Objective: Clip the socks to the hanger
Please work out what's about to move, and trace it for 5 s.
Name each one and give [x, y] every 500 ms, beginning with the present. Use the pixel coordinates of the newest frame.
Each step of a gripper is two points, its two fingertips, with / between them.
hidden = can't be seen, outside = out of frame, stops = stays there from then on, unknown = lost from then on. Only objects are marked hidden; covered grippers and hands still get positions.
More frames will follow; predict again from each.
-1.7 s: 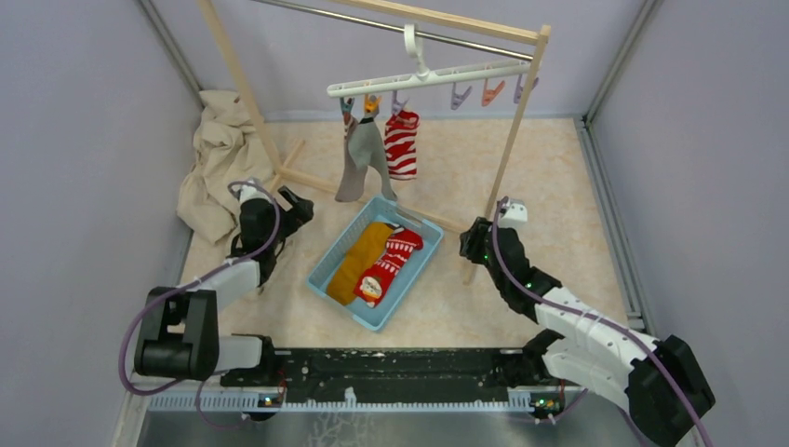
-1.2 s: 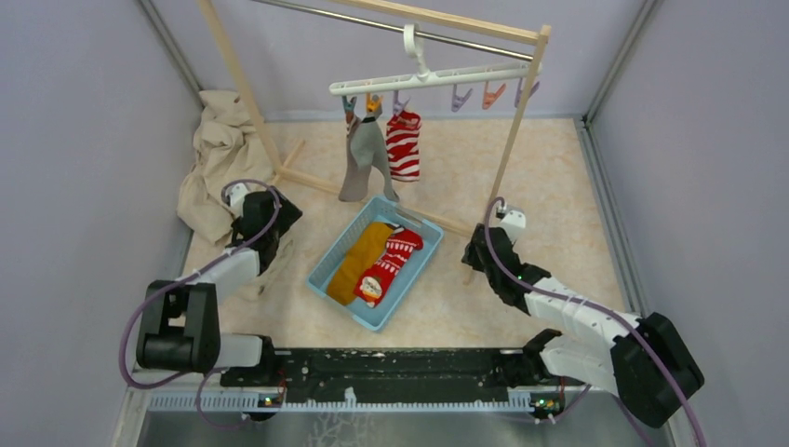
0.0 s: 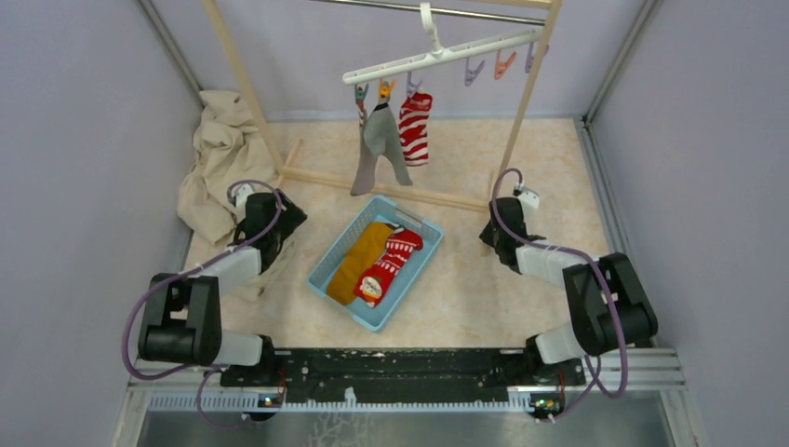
white clip hanger: [444, 58] [441, 33] [439, 36] [434, 33] [432, 34] [436, 31] [492, 28] [508, 30] [514, 30] stops
wooden rack with metal rail: [383, 94] [385, 72] [385, 70] [385, 69] [385, 69] [389, 67] [424, 64] [440, 65] [446, 65] [448, 65] [451, 72]
red and white striped sock: [415, 128] [414, 101] [415, 116] [417, 103] [415, 115] [416, 107] [465, 108] [467, 103] [478, 105] [479, 98] [469, 103]
grey sock: [387, 143] [390, 119] [390, 133] [394, 125] [396, 136] [398, 128] [441, 127] [440, 119] [449, 119] [455, 116] [447, 128]
taupe sock with striped cuff: [364, 154] [370, 131] [368, 149] [372, 141] [370, 150] [374, 142] [412, 143] [413, 126] [419, 130] [430, 127] [425, 133]
robot's left gripper: [278, 230]/[300, 210] [284, 227]/[306, 207] [270, 179]/[297, 169] [271, 182]/[296, 178] [268, 195]/[293, 189] [272, 200]/[288, 196] [313, 204]/[332, 200] [321, 206]/[338, 202] [327, 207]/[345, 203] stops
robot's right gripper: [488, 230]/[491, 232] [486, 203]/[496, 208] [488, 189]/[504, 197] [485, 197]/[501, 204] [485, 202]/[501, 208] [485, 202]/[500, 209] [487, 205]/[502, 211] [506, 195]/[518, 204] [469, 178]/[471, 179] [461, 147]/[462, 147] [452, 166]/[453, 166]

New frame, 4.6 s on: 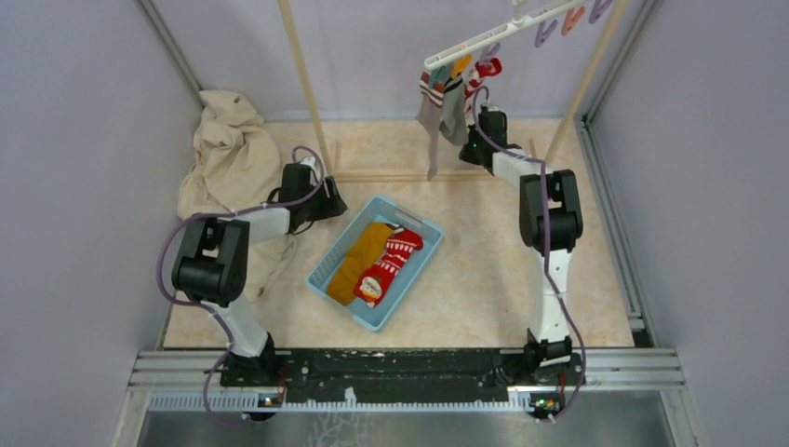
white clip hanger: [519, 27] [519, 37] [523, 48] [534, 58] [540, 57] [537, 58] [533, 59] [534, 58] [534, 57] [534, 57] [500, 59]
wooden rack with metal rail: [449, 65] [451, 75] [454, 94] [459, 105] stops
red and white striped sock: [477, 95] [467, 106] [466, 117] [474, 127] [493, 127] [489, 134] [485, 143] [496, 125] [491, 129] [493, 128] [464, 127]
grey sock: [454, 115] [445, 132] [443, 143] [450, 150] [468, 149] [465, 153] [458, 156] [472, 151] [467, 152] [468, 151] [439, 145]
taupe sock with striped cuff: [432, 123] [423, 136] [423, 146] [427, 153] [442, 157] [445, 161] [439, 161] [445, 161] [442, 157] [440, 158] [416, 145]
robot's left gripper: [329, 211]/[347, 207] [328, 215]/[347, 210] [327, 223]/[347, 218] [332, 222]/[351, 217] [335, 202]/[354, 197] [345, 165]/[364, 163] [377, 174]/[393, 179] stops
robot's right gripper: [459, 155]/[460, 155] [453, 169]/[454, 169] [449, 179]/[449, 179] [452, 187]/[453, 187] [466, 184]/[475, 187] [474, 169]/[482, 173] [477, 177]/[487, 179] [507, 139]/[518, 139] [537, 60]/[540, 60] [547, 20]/[554, 21] [506, 24]/[512, 23]

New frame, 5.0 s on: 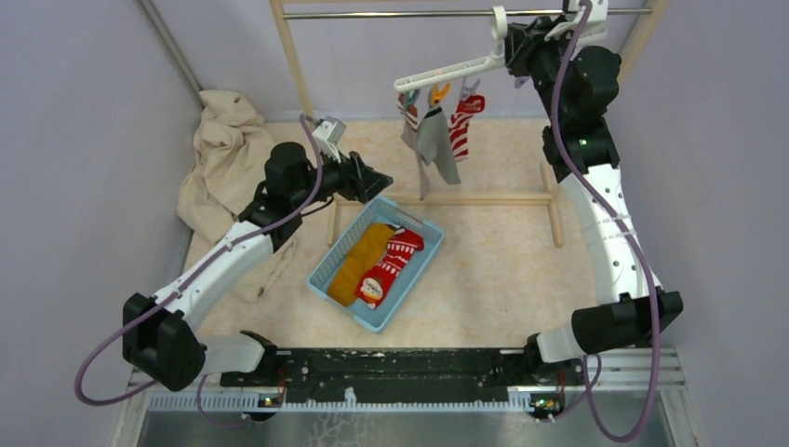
white clip hanger: [498, 59] [454, 61] [435, 62] [434, 63] [435, 62] [436, 62] [435, 61] [435, 59] [438, 56] [436, 59] [433, 61]
red and white striped sock: [462, 127] [432, 127] [420, 131] [420, 136] [415, 137] [411, 137] [406, 134] stops
grey sock: [438, 144] [404, 137] [390, 140] [388, 147] [387, 148] [385, 149] [382, 149] [382, 148] [389, 146] [385, 148] [383, 148]
taupe sock with striped cuff: [414, 144] [385, 138] [369, 140] [363, 147] [357, 151] [352, 155] [349, 156] [351, 156] [364, 156] [357, 156] [355, 154]
robot's left gripper: [375, 170]/[392, 179] [381, 179]/[398, 190] [381, 177]/[398, 190] [391, 175]/[409, 186] [435, 122]/[448, 139] [434, 123]/[450, 146] [425, 118]/[444, 141] stops
robot's right gripper: [503, 24]/[509, 24] [456, 34]/[462, 33] [422, 49]/[428, 47] [479, 54]/[486, 53] [471, 111]/[483, 105] [454, 112]/[466, 99] [450, 105]/[459, 93] [448, 96]/[456, 84] [451, 89]/[460, 77] [457, 80]/[465, 70] [460, 79]/[469, 69]

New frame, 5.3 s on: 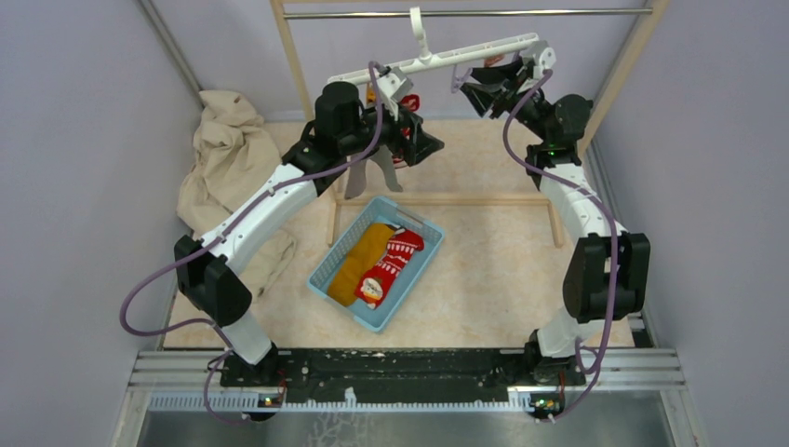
white clip hanger: [432, 62] [433, 59] [432, 56] [432, 54] [431, 53] [426, 54] [421, 56] [414, 58] stops
red and white striped sock: [402, 131] [405, 131] [405, 131] [405, 130] [405, 130] [401, 130] [396, 130] [388, 129] [382, 129] stops
grey sock: [381, 148] [382, 148] [385, 148] [385, 149] [385, 149] [382, 147] [376, 146] [366, 144] [358, 142] [355, 144] [352, 146]
taupe sock with striped cuff: [354, 153] [357, 156] [360, 159] [359, 160] [359, 160] [356, 158] [350, 155] [340, 151] [332, 147] [335, 150] [337, 152]
robot's left gripper: [423, 120]/[442, 142] [423, 121]/[443, 144] [424, 121]/[443, 144] [424, 121]/[443, 144] [424, 123]/[443, 146] [424, 123]/[443, 146] [424, 125]/[443, 148] [424, 124]/[443, 146] [412, 101]/[436, 122] [412, 88]/[442, 110] [411, 86]/[449, 102]
robot's right gripper: [457, 82]/[466, 70] [457, 100]/[466, 85] [455, 90]/[462, 75] [451, 92]/[457, 76] [448, 85]/[456, 71] [448, 77]/[458, 64] [444, 83]/[450, 71] [447, 80]/[449, 75] [446, 85]/[448, 82] [442, 89]/[444, 85] [441, 89]/[443, 86]

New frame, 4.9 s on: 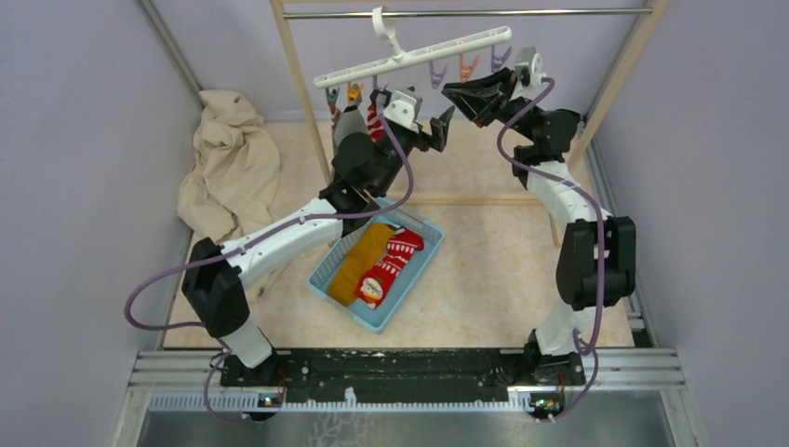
white clip hanger: [411, 58] [406, 57] [403, 57] [398, 58] [390, 57] [388, 57] [391, 56] [392, 56] [385, 54] [380, 56] [378, 57]
red and white striped sock: [377, 132] [377, 131] [376, 131] [377, 130] [377, 127] [377, 133] [379, 134] [375, 130] [362, 121] [358, 120] [356, 124]
taupe sock with striped cuff: [338, 152] [334, 154] [332, 156] [333, 160] [336, 162] [327, 164] [324, 163] [322, 162] [317, 160] [314, 157] [311, 157]
robot's left gripper: [415, 88]/[452, 106] [402, 74]/[442, 87] [408, 65]/[449, 77] [408, 64]/[449, 72] [410, 51]/[434, 54] [414, 71]/[414, 71] [382, 82]/[385, 83] [357, 88]/[372, 88] [341, 86]/[357, 85] stops
robot's right gripper: [441, 89]/[443, 86] [441, 91]/[443, 88] [441, 93]/[442, 90] [448, 102]/[450, 99] [463, 110]/[465, 107] [466, 107]/[467, 104] [479, 78]/[487, 64] [471, 84]/[476, 70] [431, 99]/[435, 84] [423, 88]/[426, 74] [405, 85]/[407, 71]

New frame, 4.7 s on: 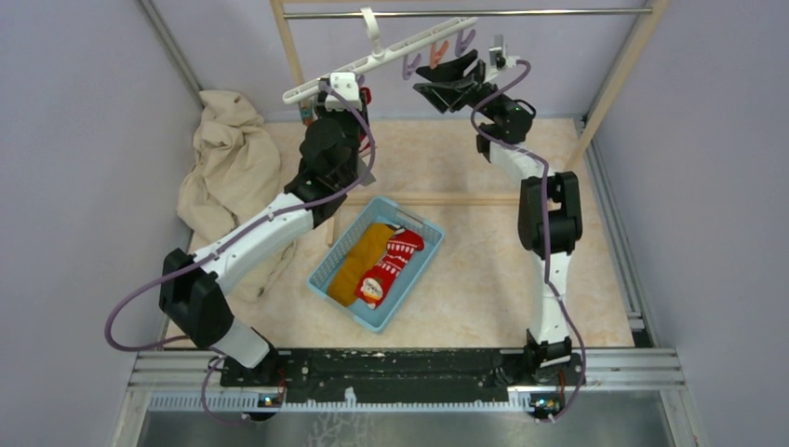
red and white striped sock: [359, 121] [355, 125] [355, 128] [353, 132] [394, 130] [368, 146] hidden [354, 130] stops
grey sock: [345, 146] [342, 146] [341, 148] [331, 148] [327, 149] [323, 146] stops
robot's left gripper: [341, 92]/[357, 91] [338, 91]/[354, 91] [337, 91]/[353, 91] [335, 89]/[352, 89] [371, 91]/[392, 93] [356, 105]/[379, 108] [357, 90]/[396, 99] [386, 69]/[425, 83] [388, 64]/[426, 77] [372, 62]/[412, 73] [378, 59]/[417, 71]
robot's right gripper: [413, 84]/[415, 70] [403, 80]/[405, 66] [394, 76]/[396, 61] [388, 76]/[389, 72] [393, 78]/[394, 75] [392, 80]/[392, 76] [392, 82]/[392, 78] stops

